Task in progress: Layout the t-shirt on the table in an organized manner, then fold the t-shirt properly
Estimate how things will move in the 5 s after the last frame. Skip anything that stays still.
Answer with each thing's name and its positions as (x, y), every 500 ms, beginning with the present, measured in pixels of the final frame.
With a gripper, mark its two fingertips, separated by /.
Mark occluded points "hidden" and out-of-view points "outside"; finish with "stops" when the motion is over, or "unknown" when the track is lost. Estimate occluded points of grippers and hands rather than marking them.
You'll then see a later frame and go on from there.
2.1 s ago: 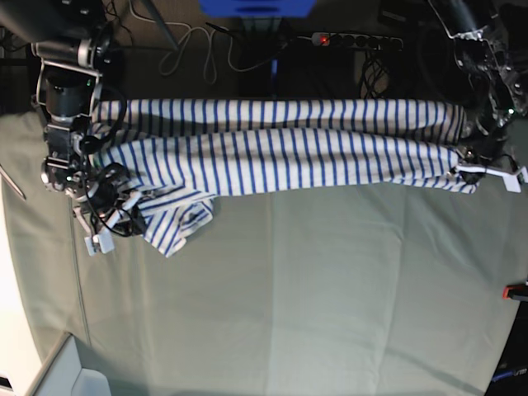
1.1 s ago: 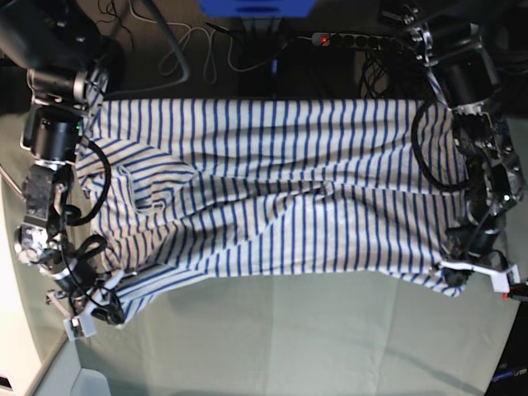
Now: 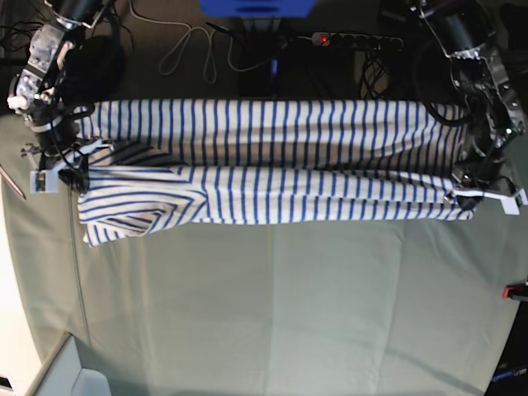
blue and white striped t-shirt: (266, 164) (259, 160) (256, 155) (257, 154) (257, 154) (258, 154) (258, 153) (258, 153) (258, 153) (242, 154) (216, 154)
robot's left gripper: (467, 204)/(466, 205) (462, 168)/(461, 169) (454, 169)/(452, 170) (454, 169)/(452, 170) (454, 173)/(453, 174) (452, 169)/(443, 176) (460, 160)/(443, 173) (466, 143)/(450, 159) (457, 150)/(442, 165) (441, 158)/(438, 160) (338, 189)/(334, 190)
robot's right gripper: (87, 190)/(85, 190) (88, 172)/(87, 172) (74, 160)/(73, 160) (71, 146)/(70, 146) (79, 125)/(78, 125) (86, 122)/(76, 120) (75, 155)/(53, 153) (116, 150)/(94, 148) stops

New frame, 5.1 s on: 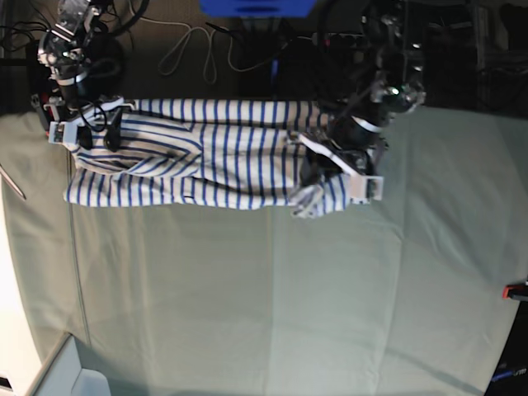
blue and white striped t-shirt: (210, 154) (205, 154) (205, 154) (205, 153) (205, 153) (205, 153) (208, 153) (211, 153) (216, 154) (243, 157) (266, 158)
robot's left gripper: (314, 181)/(309, 181) (233, 182)/(227, 181) (238, 177)/(215, 170) (244, 199)/(225, 194) (197, 158)/(190, 153) (293, 208)/(284, 205) (424, 223)/(416, 226) (435, 213)/(428, 216) (449, 211)/(442, 214) (473, 205)/(466, 209) (479, 191)/(473, 195)
robot's right gripper: (116, 148)/(94, 146) (115, 148)/(93, 147) (111, 149)/(88, 148) (110, 152)/(88, 150) (83, 167)/(60, 164) (85, 159)/(65, 156) (111, 160)/(90, 158) (109, 155)/(106, 155) (102, 171)/(99, 171) (179, 171)/(175, 173) (299, 169)/(296, 172)

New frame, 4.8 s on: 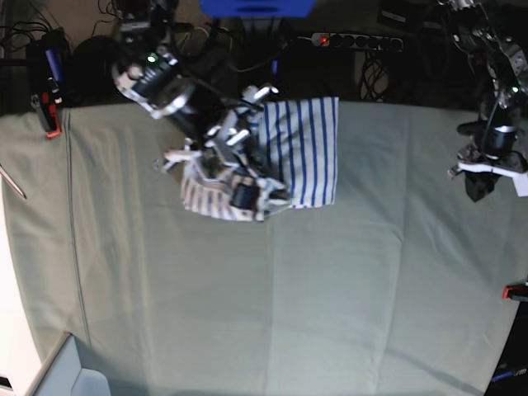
blue and white striped t-shirt: (262, 158) (272, 158) (273, 157) (273, 156) (277, 154) (277, 153) (279, 156) (282, 158) (283, 158) (279, 158) (278, 158)
robot's left gripper: (480, 193)/(474, 197) (479, 188)/(473, 191) (478, 189)/(472, 192) (478, 190)/(472, 193) (478, 189)/(467, 195) (403, 211)/(381, 215) (320, 185)/(299, 185) (345, 188)/(326, 192) (341, 179)/(321, 183) (337, 176)/(318, 180) (343, 189)/(322, 192)
robot's right gripper: (264, 171)/(261, 173) (329, 165)/(327, 168) (342, 150)/(329, 166) (279, 200)/(257, 218) (309, 134)/(308, 135) (272, 172)/(270, 174) (168, 185)/(166, 186) (185, 178)/(183, 179) (263, 191)/(261, 192) (228, 193)/(227, 194) (223, 187)/(221, 188)

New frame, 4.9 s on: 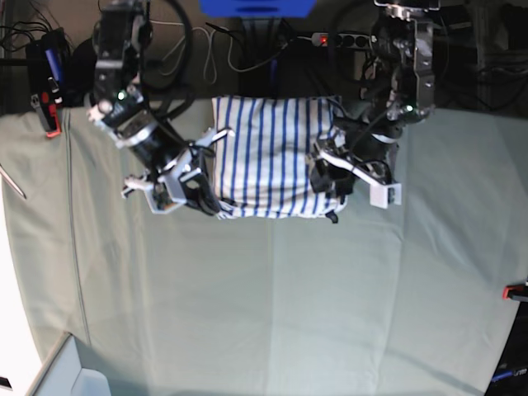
blue and white striped t-shirt: (278, 158) (276, 158) (276, 158) (264, 165) (243, 176) (222, 187) (211, 191) stops
robot's left gripper: (339, 183)/(318, 186) (355, 162)/(335, 165) (354, 154)/(323, 159) (328, 159)/(319, 161) (296, 201)/(289, 200) (216, 240)/(212, 233) (198, 230)/(195, 223) (199, 232)/(195, 221) (209, 290)/(193, 268) (324, 247)/(301, 234) (405, 180)/(381, 176)
robot's right gripper: (215, 206)/(213, 207) (245, 143)/(244, 144) (232, 159)/(230, 160) (230, 159)/(229, 160) (177, 188)/(175, 189) (132, 198)/(130, 199) (127, 196)/(125, 197) (127, 195)/(125, 195) (124, 191)/(122, 191) (166, 186)/(164, 187) (228, 231)/(226, 231)

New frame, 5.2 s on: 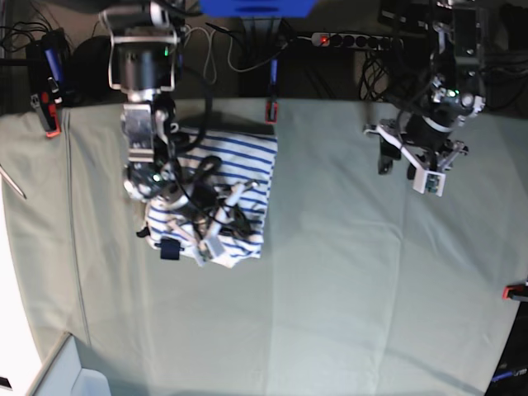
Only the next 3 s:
robot's left gripper: (408, 174)/(384, 170) (408, 176)/(384, 171) (387, 174)/(363, 171) (364, 174)/(339, 168) (390, 136)/(390, 136) (371, 38)/(371, 38) (354, 40)/(354, 40)
robot's right gripper: (247, 230)/(245, 230) (247, 246)/(245, 247) (211, 166)/(210, 167) (178, 162)/(176, 163) (122, 136)/(120, 136) (144, 39)/(143, 40) (170, 35)/(168, 36)

